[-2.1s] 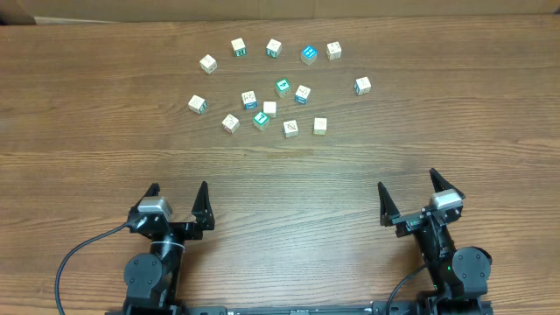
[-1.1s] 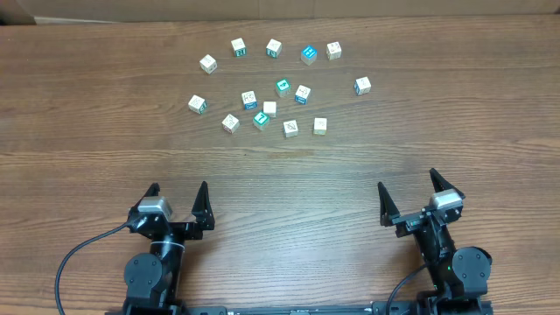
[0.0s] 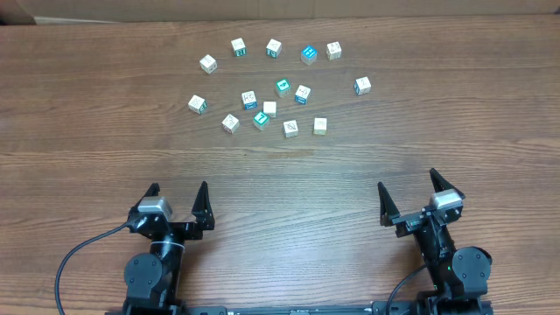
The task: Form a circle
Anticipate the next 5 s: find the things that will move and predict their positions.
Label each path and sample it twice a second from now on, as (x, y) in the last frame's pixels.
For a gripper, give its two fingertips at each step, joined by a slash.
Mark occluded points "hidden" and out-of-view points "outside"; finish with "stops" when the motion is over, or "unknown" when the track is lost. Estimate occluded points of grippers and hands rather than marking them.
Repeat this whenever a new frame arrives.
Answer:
robot's right gripper: (382, 183)/(428, 170) (382, 183)/(428, 170) (382, 183)/(428, 170) (382, 183)/(428, 170) (382, 183)/(428, 170) (383, 182)/(429, 170) (387, 181)/(431, 171) (415, 149)/(469, 138) (418, 37)/(479, 25) (375, 7)/(422, 5) (346, 9)/(366, 10)

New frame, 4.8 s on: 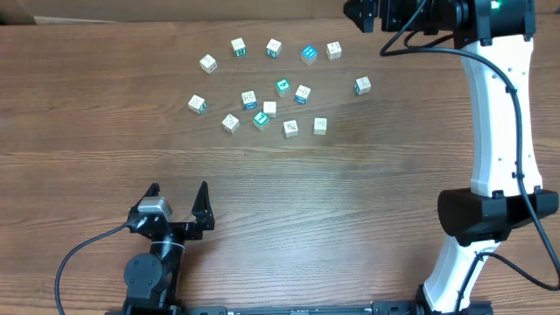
white letter block: (270, 109) (270, 109) (270, 109) (270, 109) (270, 109) (270, 108) (273, 99) (261, 125) (246, 161) (242, 165) (239, 163)
robot's right gripper: (348, 9)/(389, 7) (292, 35)/(319, 36) (254, 82)/(289, 81) (262, 99)/(285, 100) (264, 103)/(280, 103) (267, 103)/(277, 104) (269, 87)/(278, 87) (260, 120)/(269, 120) (239, 161)/(246, 161) (240, 159)/(249, 159) (239, 157)/(248, 157)

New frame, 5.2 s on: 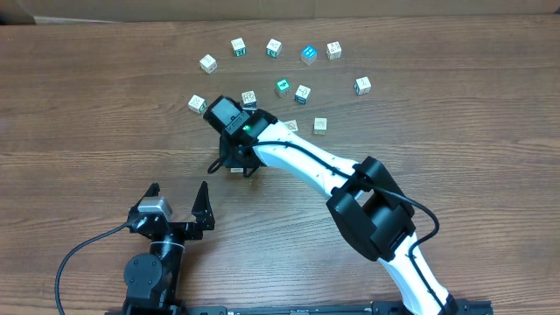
robot's right gripper: (234, 158)/(244, 158) (232, 158)/(245, 158) (235, 145)/(256, 144) (251, 103)/(276, 104) (249, 106)/(272, 101) (251, 115)/(273, 108) (253, 118)/(271, 113) (254, 119)/(271, 114) (252, 118)/(270, 112) (260, 107)/(283, 103) (284, 115)/(308, 115)

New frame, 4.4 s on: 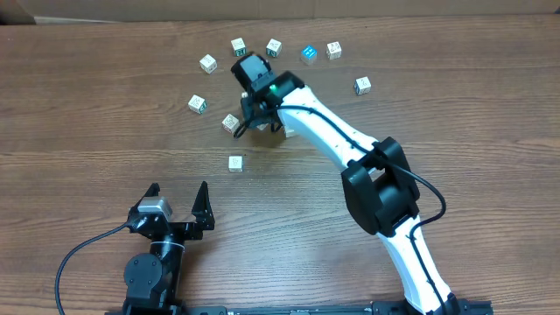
white picture block: (291, 129) (290, 129) (290, 129) (290, 130) (289, 135) (281, 145) (264, 155) (257, 152) (254, 151) stops
robot's right gripper: (255, 112)/(277, 106) (285, 112)/(309, 112) (279, 127)/(302, 127) (285, 128)/(297, 127) (284, 136)/(295, 135) (279, 151)/(290, 151) (258, 163)/(269, 162) (250, 153)/(261, 153) (251, 153)/(261, 153) (247, 151)/(267, 152) (249, 147)/(265, 148)

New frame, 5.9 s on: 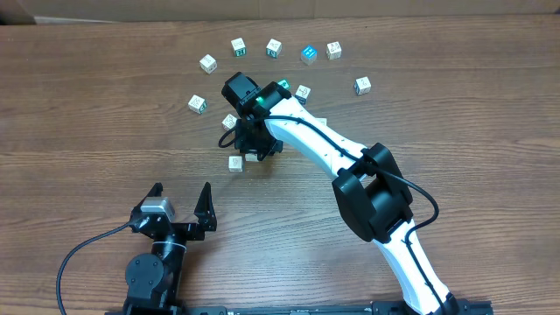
robot's left gripper: (161, 186)/(205, 186) (161, 186)/(205, 186) (161, 186)/(205, 186) (161, 186)/(205, 186) (161, 186)/(205, 186) (161, 186)/(205, 186) (161, 186)/(205, 186) (147, 175)/(198, 181) (142, 99)/(200, 97) (191, 85)/(203, 84) (208, 113)/(233, 116)
robot's right gripper: (249, 149)/(259, 150) (246, 150)/(257, 151) (229, 145)/(267, 151) (240, 145)/(261, 148) (234, 120)/(263, 125) (357, 79)/(385, 96) (427, 74)/(454, 104) (437, 68)/(463, 99) stops

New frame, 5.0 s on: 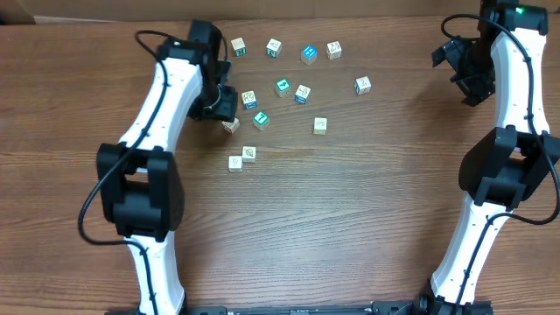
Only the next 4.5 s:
robot's left gripper: (207, 113)/(231, 115) (217, 123)/(237, 126) (221, 119)/(235, 121) (221, 118)/(233, 120) (221, 104)/(238, 109) (220, 112)/(238, 116) stops

